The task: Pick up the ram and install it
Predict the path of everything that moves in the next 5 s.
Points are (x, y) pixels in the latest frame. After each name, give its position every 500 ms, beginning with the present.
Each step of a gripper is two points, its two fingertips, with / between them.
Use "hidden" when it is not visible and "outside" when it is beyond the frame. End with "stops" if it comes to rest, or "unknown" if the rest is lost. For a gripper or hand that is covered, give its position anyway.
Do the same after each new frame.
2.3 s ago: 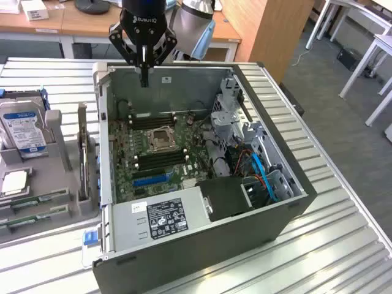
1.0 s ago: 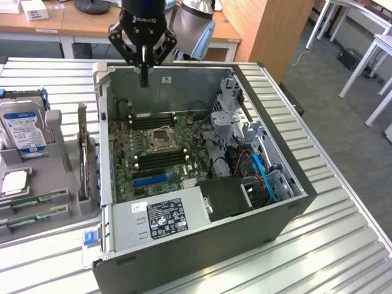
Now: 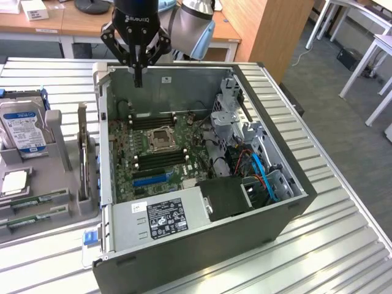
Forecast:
black two-finger gripper: (137, 87)/(140, 87) (132, 87)/(136, 87) (128, 87)/(131, 87) (123, 87)/(126, 87) (117, 88)/(121, 88) (111, 88)/(115, 88) (105, 88)/(109, 88) (99, 88)/(103, 88) (93, 88)/(97, 88) (87, 89)/(92, 89) (82, 89)/(86, 89)

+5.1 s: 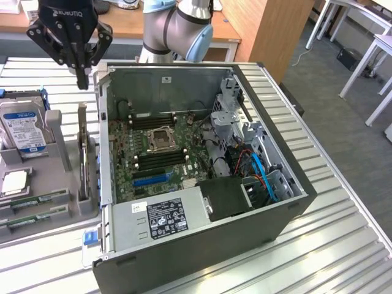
black two-finger gripper: (81, 89)/(85, 89) (74, 89)/(79, 89) (69, 89)/(73, 89) (64, 89)/(69, 89) (60, 89)/(64, 89) (56, 90)/(60, 90) (52, 90)/(56, 90) (48, 90)/(53, 90) (45, 90)/(49, 90) (41, 90)/(46, 90) (38, 91)/(42, 91)

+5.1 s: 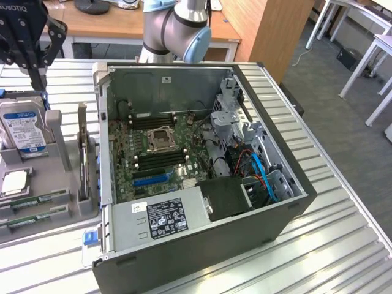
black two-finger gripper: (37, 91)/(42, 91) (32, 91)/(36, 91) (27, 91)/(31, 91) (22, 91)/(26, 91) (17, 91)/(21, 91) (11, 92)/(16, 92) (6, 92)/(10, 92) (2, 92)/(4, 92) (0, 92)/(1, 92) (0, 93)/(1, 93) (0, 96)/(0, 96)

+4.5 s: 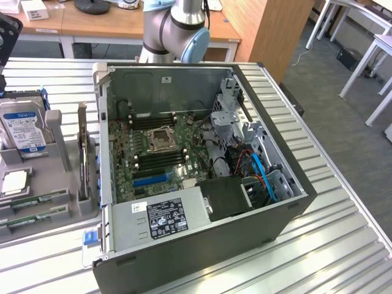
black two-finger gripper: (0, 93)/(1, 93) (0, 96)/(0, 96) (0, 98)/(0, 98) (0, 101)/(0, 101) (0, 104)/(0, 104) (0, 106)/(0, 106) (0, 108)/(0, 108) stops

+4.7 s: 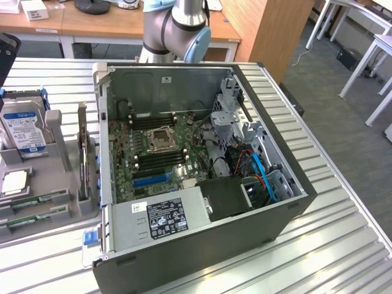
black two-finger gripper: (0, 110)/(0, 110) (0, 110)/(0, 110) (0, 110)/(0, 110) (0, 113)/(0, 113) (0, 119)/(2, 119) (0, 123)/(3, 122) (1, 126)/(4, 125) (2, 128)/(5, 128) (2, 131)/(6, 131) (3, 134)/(7, 134) (4, 136)/(8, 136)

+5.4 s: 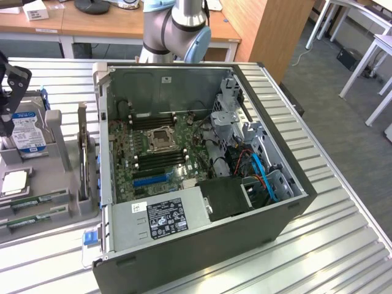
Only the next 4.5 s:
black two-finger gripper: (4, 137)/(9, 136) (12, 136)/(17, 135) (21, 135)/(26, 135) (25, 135)/(30, 134) (27, 134)/(32, 134) (28, 134)/(33, 134) stops

